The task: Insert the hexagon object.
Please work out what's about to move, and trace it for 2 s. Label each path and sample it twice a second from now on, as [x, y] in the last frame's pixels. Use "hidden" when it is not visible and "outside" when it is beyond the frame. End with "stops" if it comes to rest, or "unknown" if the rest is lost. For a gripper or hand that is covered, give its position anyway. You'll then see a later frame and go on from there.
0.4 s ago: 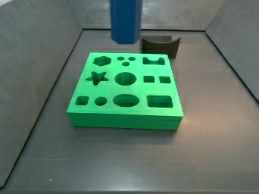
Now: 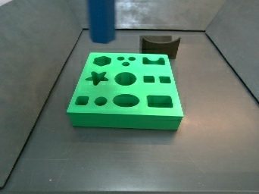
blue hexagonal peg: [102, 17] [87, 21] [92, 29] [97, 37] [102, 45]
green shape board: [125, 90] [125, 90] [127, 91] [129, 93] [132, 94]

